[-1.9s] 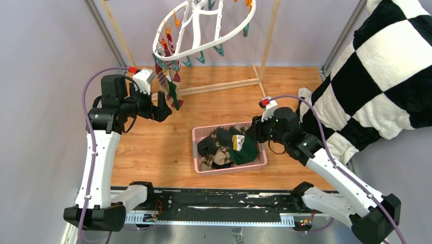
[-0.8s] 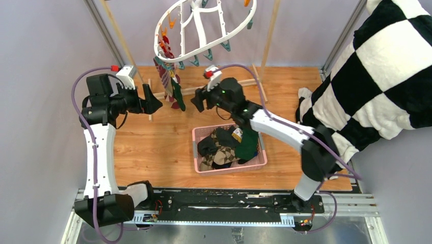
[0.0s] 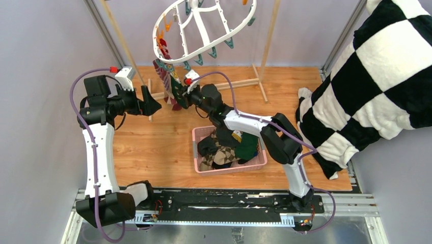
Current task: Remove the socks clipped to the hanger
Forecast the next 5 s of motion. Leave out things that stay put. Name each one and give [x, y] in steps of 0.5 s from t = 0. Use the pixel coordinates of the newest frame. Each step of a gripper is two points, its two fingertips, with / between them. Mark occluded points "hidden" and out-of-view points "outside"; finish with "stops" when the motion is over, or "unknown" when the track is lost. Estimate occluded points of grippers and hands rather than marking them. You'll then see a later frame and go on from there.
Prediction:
green sock with yellow dots: [178, 91] [178, 102] [180, 112] [180, 114] [179, 115] [180, 116] [181, 117] [182, 117] [182, 117] [182, 118] [179, 136]
beige sock with purple stripes: [165, 82] [164, 81] [167, 86] [166, 88] [166, 84] [166, 85] [167, 87] [167, 87] [168, 88] [168, 88] [171, 91]
red and white striped sock: [163, 57] [163, 59] [160, 70] [154, 73] [158, 72] [157, 70] stops
red and white striped sock: [167, 54] [167, 56] [165, 67] [160, 71] stops
left gripper: [145, 86]/[161, 107] [146, 85]/[165, 107] [149, 89]/[174, 112] [161, 101]/[180, 119] [176, 119]/[178, 123] [179, 121]/[180, 124] [181, 122]/[181, 125] [181, 122]/[181, 125] [182, 123]/[182, 126] stops
right gripper: [180, 94]/[184, 107] [180, 101]/[181, 105] [180, 114]/[180, 117] [181, 116]/[182, 119] [181, 117]/[182, 120] [179, 99]/[188, 95] [177, 81]/[190, 72] [174, 75]/[185, 70] [173, 73]/[182, 69] [173, 72]/[181, 69] [173, 81]/[189, 71]

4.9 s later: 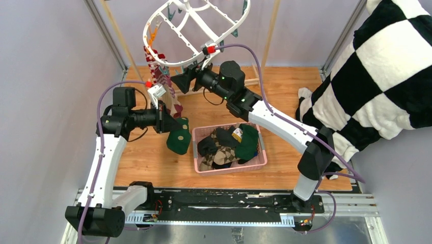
green sock with yellow dots: [179, 136] [181, 137] [183, 139] [194, 141] [204, 144] [211, 143] stops
beige sock with purple stripes: [170, 92] [177, 87] [166, 91] [165, 89] [164, 87] [164, 84] [163, 84] [163, 84] [163, 84] [164, 89] [167, 103]
beige sock with purple stripes: [164, 85] [177, 84] [168, 85] [169, 84] [169, 83] [171, 82] [170, 82] [170, 82] [170, 82] [168, 85] [159, 94]
red and white striped sock: [153, 69] [165, 63] [158, 62] [158, 60] [159, 58] [159, 56] [158, 56] [159, 57] [160, 57] [157, 60] [145, 69]
red and white striped sock: [159, 69] [170, 63] [163, 60] [163, 58] [164, 56] [166, 53] [166, 53] [166, 53] [168, 54] [165, 57] [152, 68]
left gripper: [182, 125]/[182, 128] [184, 129]/[184, 131] [184, 131]/[184, 134] [175, 118]/[180, 129] [166, 105]/[177, 123] [153, 97]/[166, 118] [151, 93]/[163, 113] [151, 88]/[162, 105] [154, 80]/[162, 93] [158, 81]/[163, 89] [166, 99]/[166, 102]
right gripper: [171, 78]/[187, 69] [193, 106]/[206, 91] [190, 122]/[191, 143] [200, 128]/[203, 145] [210, 134]/[214, 145] [215, 131]/[222, 142] [214, 134]/[221, 145] [215, 132]/[221, 139] [216, 125]/[224, 124] [212, 120]/[221, 112] [196, 118]/[208, 104]

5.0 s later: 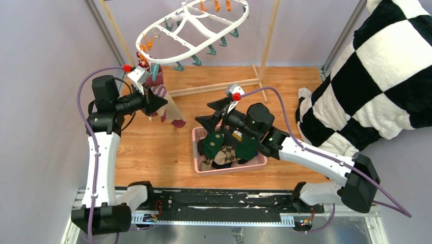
white oval clip hanger: [192, 31] [185, 35] [186, 35] [189, 34] [190, 33] stops
beige sock with purple stripes: [167, 104] [173, 111] [177, 117] [170, 115] [179, 126] stops
beige sock with purple stripes: [159, 95] [166, 104] [166, 109] [162, 99] [164, 100] stops
red and white striped sock: [144, 70] [140, 78] [142, 81] [146, 76] [148, 81] [146, 80] [148, 84] [146, 84] [148, 85] [151, 89] [152, 87]
red and white striped sock: [151, 69] [147, 76] [148, 79] [154, 73] [156, 77] [155, 76] [156, 81] [155, 81] [156, 83] [160, 87] [160, 84]
left gripper: [167, 100]/[167, 103] [178, 109]/[178, 112] [183, 113]/[183, 116] [182, 124]/[182, 127] [180, 130]/[180, 133] stops
right gripper: [195, 118]/[207, 104] [176, 115]/[185, 99] [165, 105]/[171, 93] [170, 93]/[171, 95] [174, 101]/[175, 104] [172, 102]/[179, 96] [169, 96]/[174, 92] [166, 82]/[168, 85] [164, 81]/[166, 83] [164, 80]/[166, 82] [169, 83]/[171, 85]

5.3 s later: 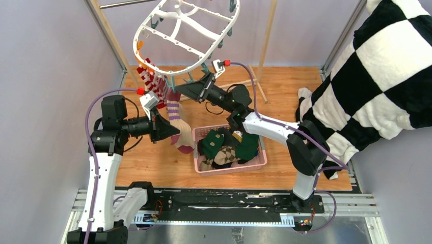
beige sock with purple stripes: [178, 123] [179, 124] [179, 125] [173, 122] [175, 126] [178, 120] [183, 105] [181, 111] [179, 116] [179, 122] [177, 120]
beige sock with purple stripes: [163, 99] [163, 99] [165, 99] [160, 98] [162, 98] [164, 99] [166, 99] [167, 101] [168, 103] [175, 109] [177, 111]
red and white striped sock: [148, 84] [145, 81] [148, 82] [145, 75] [146, 77] [146, 79] stops
red and white striped sock: [157, 82] [154, 78] [157, 79] [152, 72] [154, 75] [155, 76] stops
left gripper: [180, 130]/[180, 133] [181, 131]/[181, 134] [181, 131]/[181, 134] [176, 126]/[176, 129] [178, 128]/[178, 131] [177, 128]/[180, 137] [174, 125]/[183, 144] [172, 123]/[182, 141] [170, 121]/[182, 138] [178, 130]/[181, 136] [179, 133]/[179, 135]
right gripper: [174, 87]/[176, 90] [184, 107]/[184, 109] [189, 107]/[192, 108] [180, 108]/[195, 100] [168, 110]/[181, 100] [164, 107]/[172, 100] [170, 102]/[171, 105] [168, 106]/[170, 108] [167, 109]/[168, 112] [172, 109]/[173, 112] [177, 106]/[192, 95]

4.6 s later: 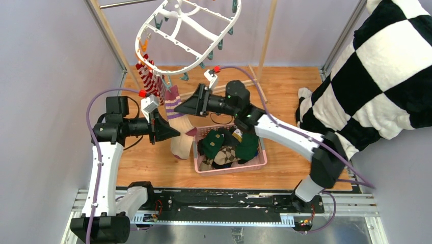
beige sock with purple stripes: [180, 123] [177, 120] [178, 122] [178, 123] [178, 125] [180, 134] [181, 137] [188, 139] [210, 144] [227, 146] [233, 148]
beige sock with purple stripes: [177, 111] [178, 111] [178, 112] [177, 112] [176, 110] [172, 103] [165, 97] [159, 92] [165, 88] [156, 85] [156, 86]
red and white striped sock: [146, 81] [145, 81] [146, 82] [146, 82] [146, 82] [148, 80] [146, 76] [144, 72] [149, 66] [151, 66] [154, 63]
red and white striped sock: [155, 78] [154, 78] [155, 79] [155, 79] [155, 78] [158, 77] [156, 75] [154, 71] [156, 64] [159, 65] [163, 62]
left gripper: [180, 133]/[180, 135] [179, 133]/[179, 136] [179, 134]/[179, 137] [179, 134]/[179, 137] [179, 134]/[179, 137] [179, 135]/[179, 138] [180, 134]/[180, 137] [177, 130]/[180, 135] [169, 120]/[180, 135] [166, 117]/[178, 133] [162, 114]/[175, 131]
right gripper: [174, 109]/[175, 111] [176, 105]/[191, 92] [164, 98]/[173, 84] [163, 89]/[169, 78] [165, 87]/[173, 77] [172, 99]/[185, 86] [178, 113]/[185, 114] [188, 125]/[188, 140] [209, 134]/[211, 138] [236, 135]/[240, 140] [244, 131]/[250, 140]

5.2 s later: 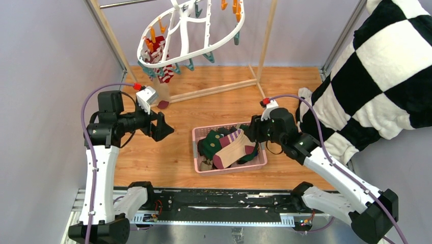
white oval clip hanger: [190, 30] [188, 31] [188, 32] [188, 32] [188, 32] [189, 31] [189, 31] [192, 30] [194, 32] [185, 33] [179, 32]
beige sock with purple stripes: [159, 86] [154, 86] [154, 86] [155, 86] [155, 86] [155, 86] [156, 87] [159, 89] [161, 94] [169, 105] [178, 111]
red and white striped sock: [155, 61] [155, 60] [156, 59] [156, 59] [155, 59] [155, 59] [154, 59] [154, 59] [156, 61] [152, 81] [149, 96]
red and white striped sock: [164, 60] [164, 59] [166, 59] [167, 58] [166, 58] [164, 58] [162, 58] [161, 58] [164, 61] [161, 78] [159, 90]
left gripper: [161, 113]/[174, 131] [154, 107]/[168, 126] [144, 105]/[159, 124] [129, 102]/[145, 122] [125, 102]/[142, 123] [125, 102]/[143, 124] [125, 102]/[143, 124] [126, 103]/[143, 125] [128, 105]/[145, 126] [143, 113]/[157, 130] [158, 117]/[168, 132]
right gripper: [244, 129]/[250, 140] [243, 139]/[249, 145] [220, 127]/[226, 136] [175, 109]/[182, 122] [153, 95]/[159, 108] [153, 83]/[159, 97] [152, 82]/[158, 96] [150, 82]/[155, 91] [155, 80]/[158, 84] [165, 95]/[167, 98] [173, 106]/[175, 109]

